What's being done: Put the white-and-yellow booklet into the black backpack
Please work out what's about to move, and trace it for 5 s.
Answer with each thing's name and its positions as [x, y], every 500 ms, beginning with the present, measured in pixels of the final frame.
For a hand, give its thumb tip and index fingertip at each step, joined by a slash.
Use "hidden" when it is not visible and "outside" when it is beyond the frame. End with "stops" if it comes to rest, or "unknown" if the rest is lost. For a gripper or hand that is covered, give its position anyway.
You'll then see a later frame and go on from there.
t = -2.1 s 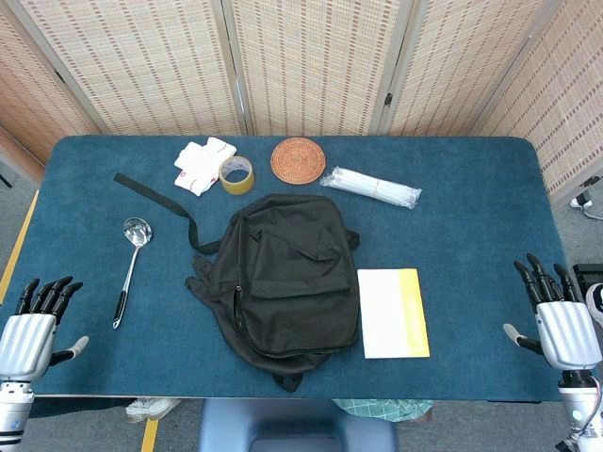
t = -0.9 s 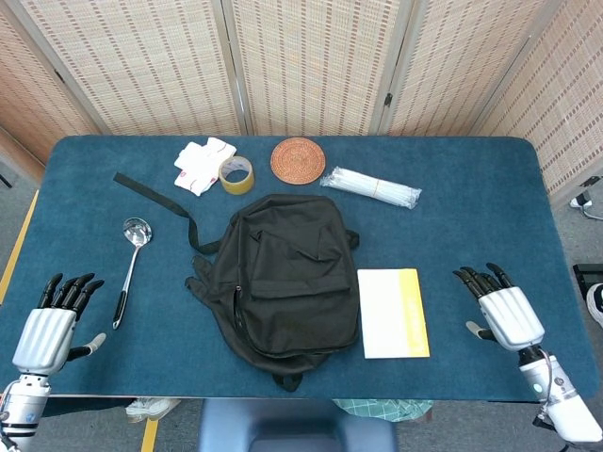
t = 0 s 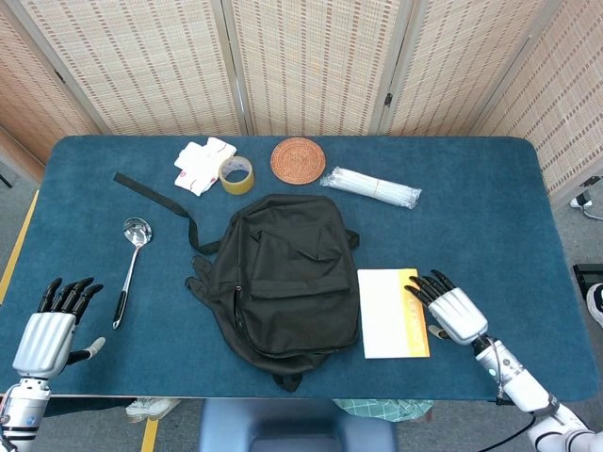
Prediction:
white-and-yellow booklet: [393, 314] [393, 314] [390, 312] [385, 309] [377, 304] [373, 298] [373, 298] [373, 294] [378, 291] [390, 282] [402, 261]
left robot hand: [104, 339]/[103, 286] [105, 340]/[104, 287] [106, 339]/[105, 286] [104, 342]/[103, 289] [105, 340]/[104, 287] [106, 338]/[106, 285] [105, 340]/[105, 287] [106, 340]/[106, 287] [112, 337]/[112, 284] [134, 326]/[142, 275] [178, 321]/[198, 275]
right robot hand: [429, 328]/[405, 287] [427, 329]/[401, 289] [423, 329]/[397, 290] [416, 328]/[392, 293] [403, 325]/[382, 293] [390, 321]/[368, 294] [383, 321]/[357, 302] [382, 316]/[370, 307] [386, 315]/[383, 308] [401, 304]/[403, 300] [418, 288]/[416, 283]

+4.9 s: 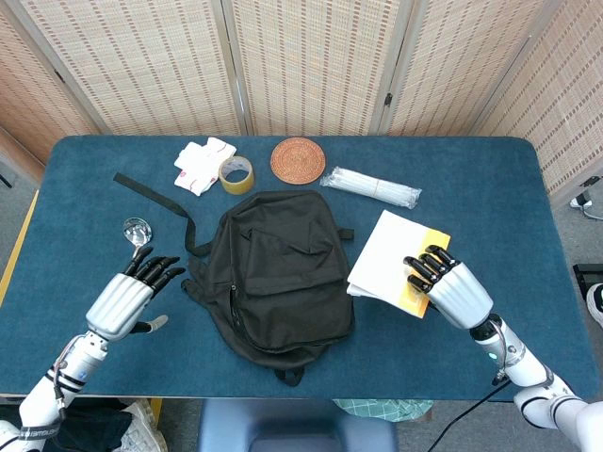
white-and-yellow booklet: [399, 264] [413, 250] [416, 250] [416, 250] [417, 250] [413, 256] [383, 289] [337, 328] [301, 339] [287, 321] [279, 301]
left robot hand: [167, 317]/[185, 270] [224, 338]/[250, 294] [259, 357]/[290, 319] [269, 355]/[295, 315] [276, 340]/[290, 301] [279, 319]/[283, 291] [270, 271]/[267, 248] [265, 234]/[256, 215] [263, 222]/[253, 204] [260, 222]/[250, 204] [257, 223]/[249, 204]
right robot hand: [415, 290]/[415, 286] [429, 282]/[423, 271] [431, 281]/[425, 270] [432, 281]/[426, 269] [432, 280]/[426, 268] [431, 287]/[425, 276] [413, 319]/[406, 312] [367, 349]/[361, 347] [324, 351]/[318, 352] [302, 330]/[296, 330] [287, 310]/[281, 309]

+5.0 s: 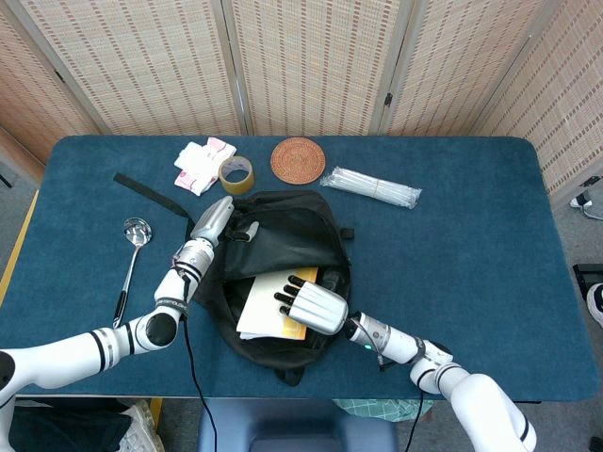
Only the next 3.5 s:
white-and-yellow booklet: [279, 301] [277, 293] [283, 284] [289, 284] [291, 285] [291, 287] hidden hidden
left robot hand: [257, 223]/[249, 204] [255, 225]/[247, 205] [253, 224]/[244, 205] [253, 224]/[244, 205] [250, 224]/[244, 208] [255, 241]/[248, 216] [234, 255]/[231, 220] [172, 268]/[172, 237]
right robot hand: [287, 310]/[281, 309] [282, 302]/[276, 301] [283, 297]/[274, 289] [280, 300]/[262, 285] [290, 305]/[269, 284] [332, 310]/[311, 287] [404, 308]/[378, 272] [452, 306]/[440, 257]

